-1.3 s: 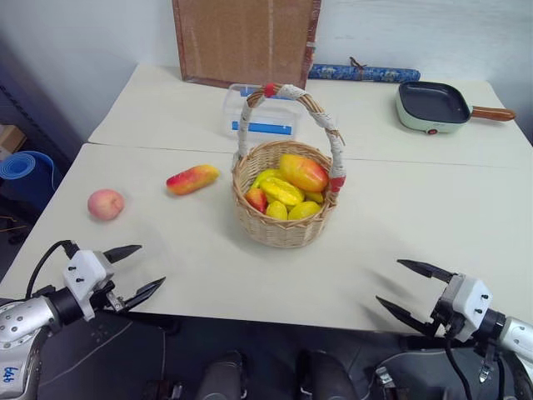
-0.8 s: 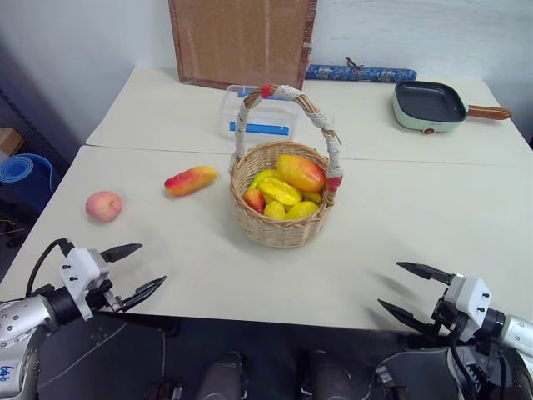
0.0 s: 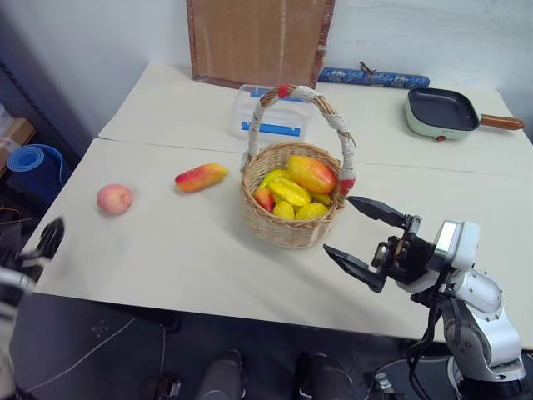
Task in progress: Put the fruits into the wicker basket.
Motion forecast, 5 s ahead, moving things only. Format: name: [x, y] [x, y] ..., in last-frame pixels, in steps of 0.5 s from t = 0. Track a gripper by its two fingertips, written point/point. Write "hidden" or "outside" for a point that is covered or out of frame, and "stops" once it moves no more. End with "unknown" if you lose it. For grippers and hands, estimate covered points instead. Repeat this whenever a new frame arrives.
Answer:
pink peach: [114, 199] [84, 215] [141, 210] [220, 201] [259, 196] [258, 196] [252, 196] [253, 197] [256, 199] [253, 201] [252, 202]
red and yellow mango: [201, 177] [180, 183] [175, 184] [173, 183] [180, 180] [180, 179] [175, 172] [211, 168] [273, 170] [274, 182] [272, 183]
wicker basket: [295, 184] [276, 185] [270, 184] [268, 182] [275, 181] [274, 181] [268, 181] [269, 180] stops
left gripper: [57, 220]/[63, 218] [78, 206]/[98, 211] [122, 190]/[140, 206] [165, 164]/[186, 192] [109, 192]/[140, 212] [127, 186]/[153, 205] [173, 163]/[188, 182] [213, 155]/[223, 179] [279, 145]/[286, 180] [179, 161]/[193, 201] [176, 184]/[189, 228]
right gripper: [346, 198]/[323, 244] [342, 199]/[319, 247] [348, 196]/[322, 243] [356, 192]/[328, 238] [351, 201]/[324, 251] [351, 213]/[325, 262] [359, 216]/[330, 263] [359, 211]/[328, 257] [354, 201]/[321, 247] [358, 171]/[331, 207] [328, 166]/[314, 184]

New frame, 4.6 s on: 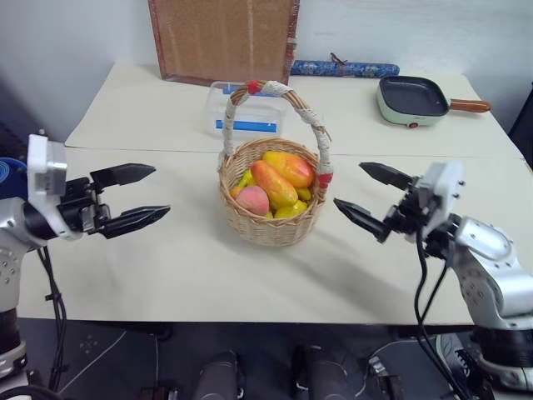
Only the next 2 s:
pink peach: [252, 202] [252, 202] [307, 190] [392, 187] [400, 187]
red and yellow mango: [273, 183] [272, 183] [340, 181] [427, 189] [433, 191]
wicker basket: [273, 180] [272, 179] [343, 173] [430, 180] [436, 182]
left gripper: [156, 168]/[171, 208] [181, 188]/[193, 233] [222, 180]/[228, 222] [230, 177]/[235, 218] [215, 185]/[222, 223]
right gripper: [359, 164]/[334, 198] [320, 166]/[309, 180] [391, 178]/[384, 184] [475, 192]/[462, 199] [476, 196]/[443, 216]

